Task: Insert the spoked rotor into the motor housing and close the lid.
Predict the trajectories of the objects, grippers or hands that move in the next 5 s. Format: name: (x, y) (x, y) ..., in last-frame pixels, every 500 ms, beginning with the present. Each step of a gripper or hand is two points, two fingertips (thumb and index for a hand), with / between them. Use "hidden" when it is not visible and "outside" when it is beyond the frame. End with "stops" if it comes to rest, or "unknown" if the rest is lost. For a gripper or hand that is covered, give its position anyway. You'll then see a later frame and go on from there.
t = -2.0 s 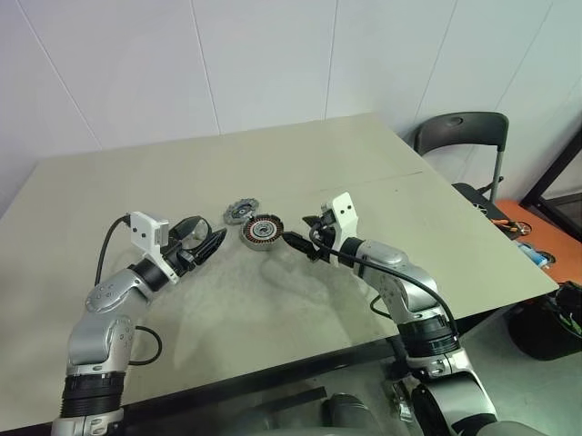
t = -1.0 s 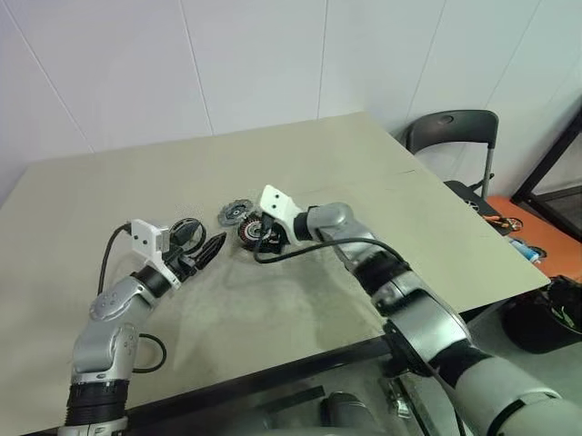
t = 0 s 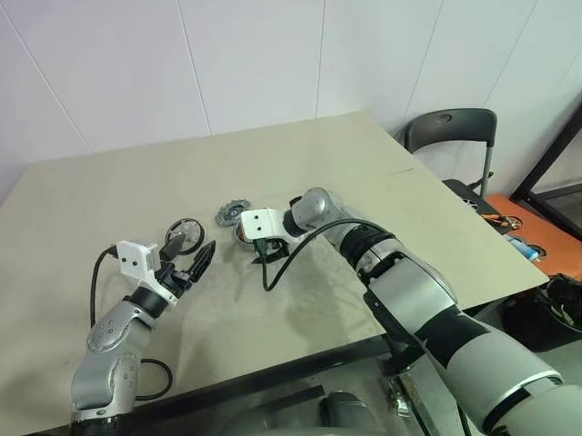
motor housing with copper coils: (255, 233) (255, 233) (256, 233) (256, 235) (248, 246) (250, 264) (259, 258) (269, 263) (271, 266) stops
gray notched motor lid: (233, 213) (233, 213) (233, 213) (238, 211) (219, 225) (219, 247) (228, 241) (244, 240) (249, 240) stops
left gripper: (185, 233)/(216, 241) (182, 239)/(212, 246) (180, 241)/(210, 247) (184, 243)/(214, 248) (188, 241)/(219, 248) (188, 239)/(219, 246) (194, 238)/(223, 247) (203, 236)/(231, 244) stops
right gripper: (252, 263)/(262, 238) (264, 253)/(261, 231) (267, 249)/(264, 230) (255, 254)/(254, 231) (257, 262)/(266, 246) (264, 273)/(286, 266) (270, 267)/(289, 262) (272, 271)/(285, 262) (269, 279)/(276, 265) (265, 289)/(268, 265) (258, 231)/(261, 236)

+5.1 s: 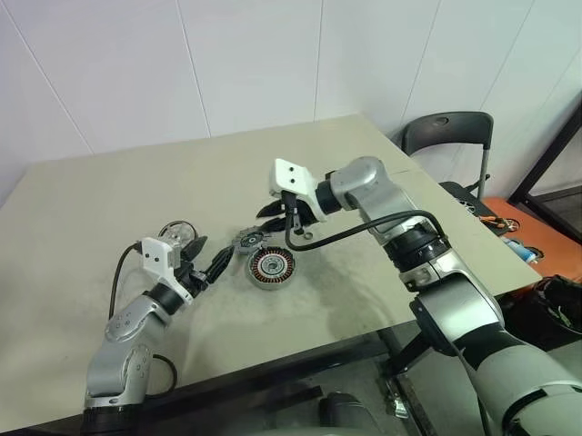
left gripper: (207, 236)/(235, 245) (186, 203)/(214, 214) (193, 205)/(219, 216) (199, 213)/(225, 223) (201, 214)/(228, 225) (203, 219)/(229, 229) stops
right gripper: (256, 216)/(259, 229) (295, 213)/(303, 206) (301, 242)/(308, 233) (292, 240)/(296, 229) (299, 241)/(301, 229) (298, 242)/(299, 228) (295, 241)/(300, 228) (293, 240)/(300, 228) (293, 239)/(300, 231) (297, 239)/(300, 235) (286, 233)/(289, 228)

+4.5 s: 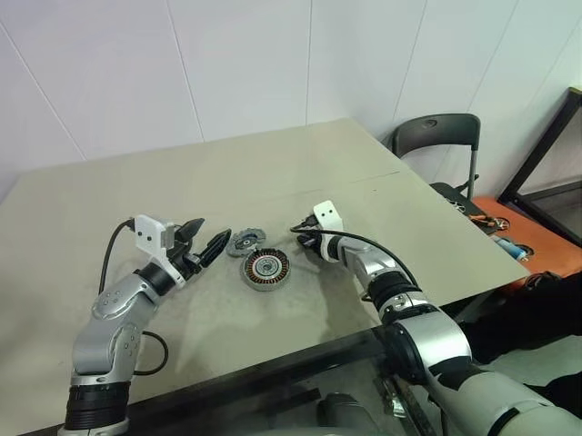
right gripper: (297, 239)/(300, 235) (286, 233)/(289, 228) (275, 232)/(280, 225) (269, 247)/(273, 240) (263, 261)/(266, 255) (261, 266)/(265, 260) (262, 265)/(266, 259) (261, 268)/(265, 261) (262, 277)/(268, 258) (259, 278)/(271, 248) (261, 271)/(269, 243)

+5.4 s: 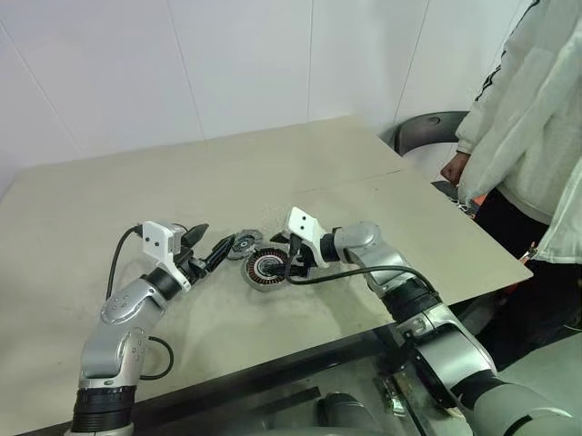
right gripper: (265, 269)/(270, 240) (270, 276)/(268, 249) (271, 272)/(269, 252) (270, 278)/(270, 258) (268, 275)/(266, 256) (271, 269)/(266, 250) (263, 268)/(261, 250) (259, 268)/(258, 251) stops
human hand: (454, 183)/(448, 180) (450, 183)/(445, 179) (451, 184)/(445, 180) (458, 187)/(453, 183) (498, 204)/(492, 200) (534, 212)/(527, 207) (510, 202)/(505, 199) (497, 198)/(492, 195) (488, 195)/(483, 191) (477, 188)/(472, 184) (477, 173)/(471, 169)

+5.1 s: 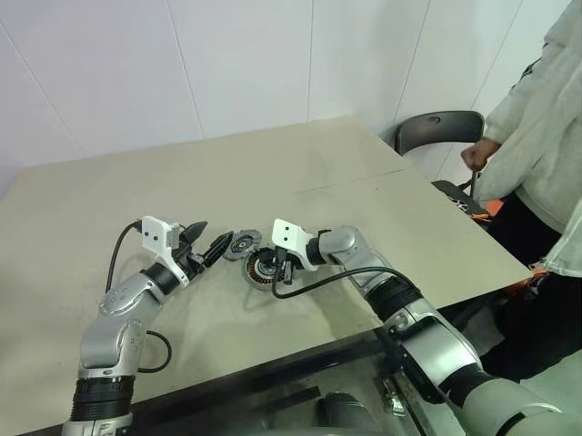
spoked rotor with black rim: (171, 242) (171, 242) (171, 242) (171, 242) (171, 242) (170, 242) (168, 243) (165, 244) (165, 244) (166, 243) (317, 204)
left gripper: (207, 222)/(234, 231) (207, 223)/(234, 232) (207, 223)/(234, 232) (207, 222)/(234, 231) (200, 219)/(226, 229) (152, 214)/(182, 222) (77, 215)/(112, 220) (97, 245)/(128, 244) (140, 246)/(166, 244) (142, 249)/(168, 244) (180, 241)/(204, 242)
right gripper: (272, 275)/(258, 255) (274, 267)/(261, 243) (268, 270)/(260, 262) (272, 264)/(261, 250) (263, 256)/(260, 248) (246, 208)/(251, 204) (256, 210)/(261, 207) (256, 213)/(260, 210) (256, 218)/(261, 214) stops
human hand: (476, 170)/(470, 166) outside outside outside outside outside outside (557, 136)/(548, 131) (511, 178)/(500, 172) (183, 225)/(174, 229) (331, 198)/(323, 196)

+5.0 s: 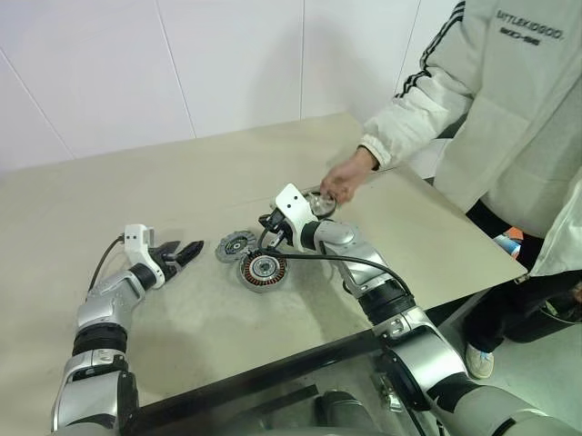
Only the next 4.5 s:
spoked rotor with black rim: (317, 204) (314, 233) (312, 246) (312, 246) (314, 246) (312, 246) (310, 245) (306, 243) (301, 236) (300, 224)
left gripper: (180, 241)/(204, 242) (184, 233)/(207, 235) (183, 228)/(207, 232) (184, 229)/(207, 234) (182, 230)/(206, 235) (179, 229)/(203, 235) (182, 231)/(206, 236) (184, 234)/(208, 239) stops
right gripper: (258, 220)/(263, 216) (275, 220)/(279, 217) (301, 225)/(306, 221) (341, 242)/(348, 238) (338, 247)/(346, 242) (327, 257)/(342, 250) (317, 254)/(331, 248) (310, 252)/(323, 246) (308, 251)/(318, 246) (304, 248)/(311, 246)
human hand: (331, 198)/(323, 196) (386, 193)/(378, 191) (469, 185)/(461, 181) (575, 231)/(567, 224) outside outside outside outside outside outside

